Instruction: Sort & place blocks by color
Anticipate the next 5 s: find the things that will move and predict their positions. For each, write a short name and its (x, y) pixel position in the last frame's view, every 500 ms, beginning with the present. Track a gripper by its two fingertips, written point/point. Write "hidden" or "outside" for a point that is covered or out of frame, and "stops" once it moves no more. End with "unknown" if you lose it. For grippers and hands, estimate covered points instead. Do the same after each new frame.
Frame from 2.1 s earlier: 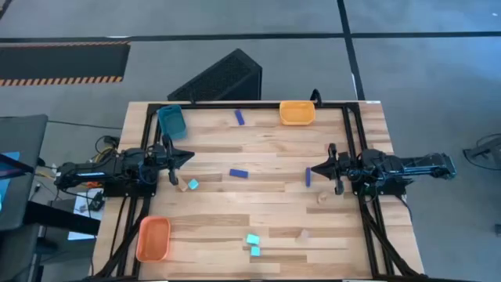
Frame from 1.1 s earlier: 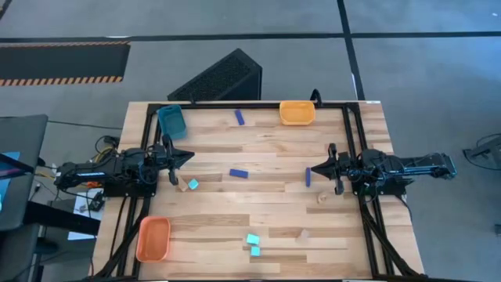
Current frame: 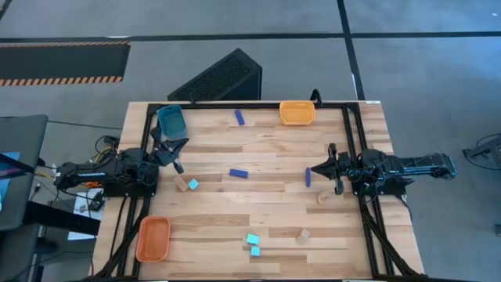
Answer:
robot's left gripper: (189, 139)/(189, 139) (184, 132)/(184, 132) (173, 125)/(173, 125) (186, 125)/(188, 125) (214, 120)/(220, 121) (228, 113)/(233, 114) (233, 116)/(242, 117) (232, 119)/(243, 119) (232, 120)/(233, 120) (213, 114)/(214, 115) (181, 129)/(183, 130)
robot's right gripper: (311, 170)/(311, 169) (313, 161)/(313, 159) (322, 130)/(322, 130) (309, 130)/(309, 130) (303, 115)/(303, 115) (301, 135)/(301, 135) (306, 144)/(307, 144) (306, 145)/(306, 145) (304, 143)/(305, 143) (298, 141)/(298, 140) (287, 136)/(287, 136)

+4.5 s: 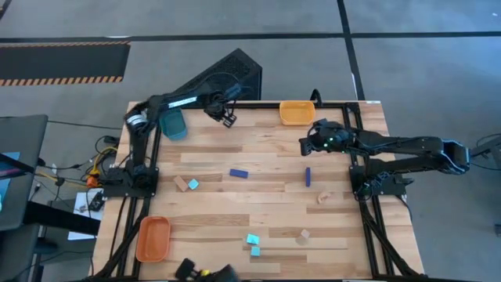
dark blue block: (239, 173) (239, 173) (239, 173) (239, 173) (239, 173) (239, 173) (239, 173) (233, 164) (224, 148) (214, 132) (174, 125)
robot's left gripper: (213, 114)/(214, 115) (181, 129)/(183, 130) (168, 131)/(172, 132) (189, 128)/(193, 129) (219, 134)/(222, 137) (235, 154)/(235, 160) (236, 166)/(235, 176) (235, 170)/(235, 175) (236, 165)/(237, 170) (208, 132)/(211, 135) (174, 117)/(179, 119)
robot's right gripper: (298, 141)/(298, 140) (287, 136)/(287, 136) (275, 129)/(275, 128) (276, 128)/(278, 127) (274, 125)/(276, 124) (278, 149)/(280, 148) (286, 170)/(294, 163) (291, 176)/(299, 170) (291, 165)/(297, 161) (293, 160)/(296, 158) (294, 154)/(297, 153)

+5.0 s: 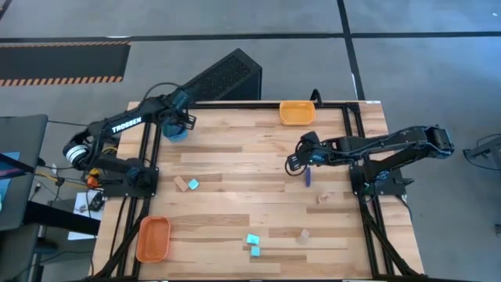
dark blue block: (308, 177) (308, 177) (308, 177) (308, 179) (295, 175) (261, 146) (259, 141) (255, 138) (248, 130) (223, 112) (184, 115)
robot's left gripper: (174, 117)/(179, 119) (169, 119)/(177, 121) (207, 123)/(214, 126) (213, 128)/(219, 132) (214, 140)/(220, 144) (247, 140)/(249, 146) (251, 141)/(251, 147) (252, 140)/(252, 145) (258, 144)/(258, 145) (221, 112)/(222, 113) (180, 118)/(181, 118)
robot's right gripper: (294, 154)/(297, 153) (296, 158)/(304, 155) (308, 169)/(318, 166) (308, 176)/(316, 174) (287, 172)/(289, 172) (258, 140)/(258, 140) (256, 137)/(256, 136) (254, 134)/(254, 132) (251, 136)/(251, 135) (267, 130)/(272, 126) (272, 144)/(277, 141)

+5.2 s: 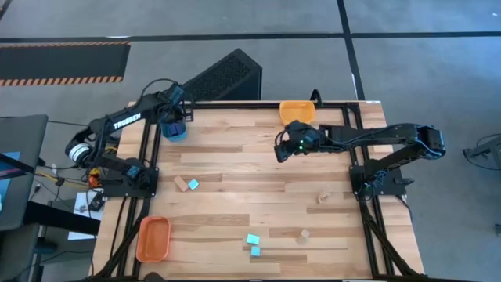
wooden arch block: (323, 197) (323, 197) (323, 197) hidden hidden hidden (285, 171) (275, 164) (270, 150) (264, 142) (260, 139)
robot's left gripper: (174, 119)/(176, 119) (172, 120)/(181, 121) (201, 128)/(209, 133) (232, 137)/(236, 144) (231, 140)/(235, 148) (226, 142)/(230, 150) (222, 149)/(227, 157) (222, 152)/(226, 159) (219, 142)/(223, 150) (216, 136)/(220, 143) (207, 134)/(211, 142)
robot's right gripper: (274, 147)/(280, 144) (284, 155)/(292, 152) (316, 186)/(322, 180) (328, 201)/(329, 193) (322, 195)/(323, 186) (302, 194)/(304, 188) (291, 186)/(293, 181) (287, 181)/(292, 172) (272, 160)/(276, 151) (267, 159)/(269, 147) (261, 158)/(263, 154)

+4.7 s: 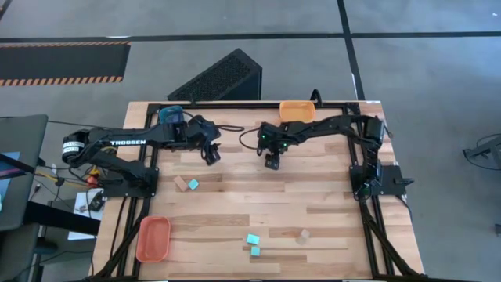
wooden arch block: (263, 141) (258, 138) (253, 144) (248, 165) (240, 185) (226, 193) (222, 183) (202, 200) (181, 217) (159, 236) (153, 246)
robot's left gripper: (215, 136)/(219, 144) (204, 134)/(207, 142) (214, 137)/(216, 141) (220, 157)/(219, 158) (223, 184)/(224, 185) (226, 183)/(228, 184) (227, 185)/(227, 186) (229, 178)/(229, 179) (212, 208)/(212, 208) (156, 234)/(157, 236) (151, 233)/(155, 238)
robot's right gripper: (267, 160)/(270, 150) (251, 152)/(254, 148) (258, 135)/(261, 130) (264, 171)/(265, 165) (238, 194)/(239, 188) (225, 198)/(226, 191) (226, 184)/(228, 177) (226, 182)/(228, 175) (245, 178)/(253, 160) (262, 190)/(270, 178) (279, 212)/(286, 199)

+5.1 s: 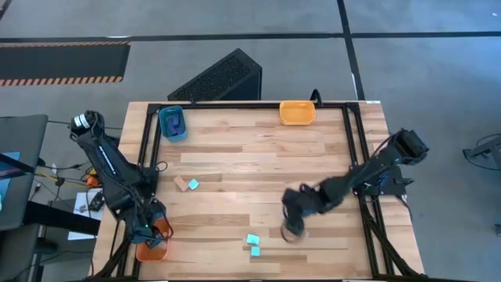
plain wooden block: (304, 236) hidden hidden hidden hidden (257, 175) (256, 169) (256, 168) (258, 169) (258, 178) (258, 178)
robot's left gripper: (150, 233)/(154, 239) (169, 226)/(174, 231) (179, 227)/(181, 231) (184, 226)/(186, 229) (206, 202)/(209, 206) (235, 167)/(238, 172) (252, 166)/(254, 170) (257, 164)/(257, 165) (257, 169)/(257, 169) (259, 169)/(260, 174) (259, 174)/(259, 176)
robot's right gripper: (286, 223)/(291, 209) (312, 251)/(305, 233) (306, 241)/(297, 227) (298, 241)/(291, 230) (279, 221)/(278, 214) (258, 179)/(259, 172) (255, 171)/(256, 164) (256, 169)/(257, 162) (256, 174)/(258, 166) (252, 182)/(253, 174) (252, 182)/(254, 174)

